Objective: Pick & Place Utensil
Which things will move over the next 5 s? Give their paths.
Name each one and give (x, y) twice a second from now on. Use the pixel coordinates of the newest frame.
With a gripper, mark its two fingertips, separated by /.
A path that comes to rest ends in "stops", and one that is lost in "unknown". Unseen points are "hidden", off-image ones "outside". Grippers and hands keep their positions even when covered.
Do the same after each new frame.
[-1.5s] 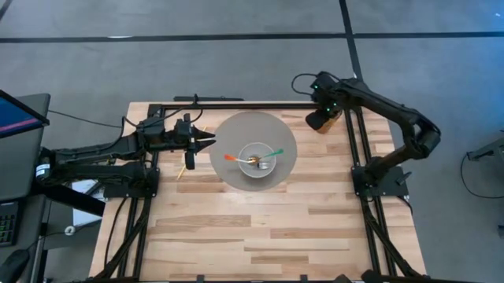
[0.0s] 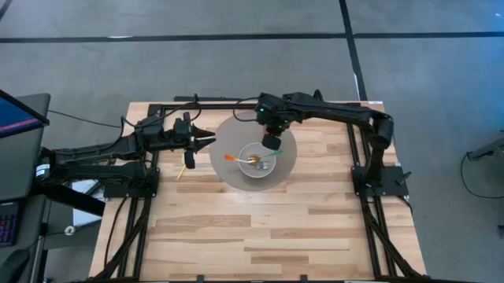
yellow straw: (191, 153) (191, 153) (191, 153) (191, 153) (191, 153) (191, 153) (191, 153) (191, 153) (191, 153) (197, 148) (212, 134)
robot's left gripper: (215, 134)/(216, 139) (215, 134)/(216, 139) (215, 134)/(216, 139) (215, 135)/(216, 140) (209, 131)/(210, 135) (190, 152)/(193, 154) (182, 164)/(185, 166) (179, 168)/(182, 171) (182, 168)/(185, 170) (179, 174)/(182, 175) (195, 169)/(195, 169)
robot's right gripper: (269, 130)/(270, 130) (273, 128)/(274, 125) (273, 129)/(274, 124) (272, 115)/(274, 109) (288, 113)/(290, 108) (294, 135)/(295, 130) (292, 134)/(293, 129) (288, 130)/(290, 124) (277, 132)/(279, 127) (269, 133)/(270, 128) (265, 129)/(266, 123)

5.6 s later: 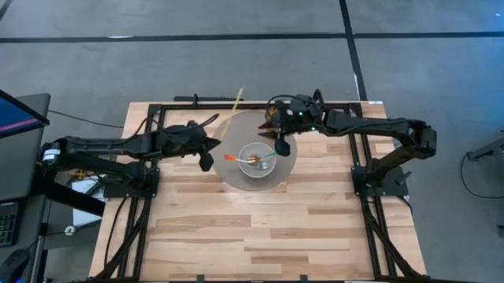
yellow straw: (232, 115) (243, 120) (244, 119) (245, 119) (246, 118) (256, 112) (274, 104) (278, 108) (283, 112) (289, 113) (285, 118)
robot's left gripper: (221, 142)/(221, 142) (232, 142)/(232, 143) (232, 140)/(232, 140) (232, 139)/(232, 140) (232, 139)/(232, 140) (229, 134)/(231, 139) (229, 134)/(231, 139) (229, 134)/(231, 139) (229, 134)/(231, 139) (221, 123)/(224, 128) (217, 121)/(220, 126)
robot's right gripper: (258, 134)/(258, 129) (244, 133)/(244, 127) (241, 127)/(240, 121) (240, 125)/(240, 121) (240, 123)/(240, 122) (246, 120)/(246, 120) (281, 101)/(281, 101) (276, 109)/(276, 108) (275, 108)/(276, 105) (290, 97)/(292, 94) (281, 108)/(282, 105)

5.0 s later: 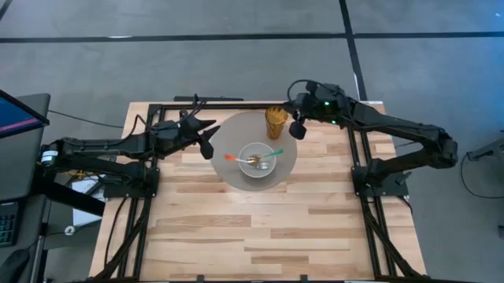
robot's left gripper: (217, 121)/(220, 126) (193, 112)/(197, 117) (179, 124)/(181, 129) (188, 142)/(189, 147) (193, 153)/(193, 159) (197, 157)/(197, 162) stops
robot's right gripper: (281, 108)/(282, 105) (319, 101)/(321, 97) (323, 146)/(323, 142) (317, 166)/(316, 162) stops

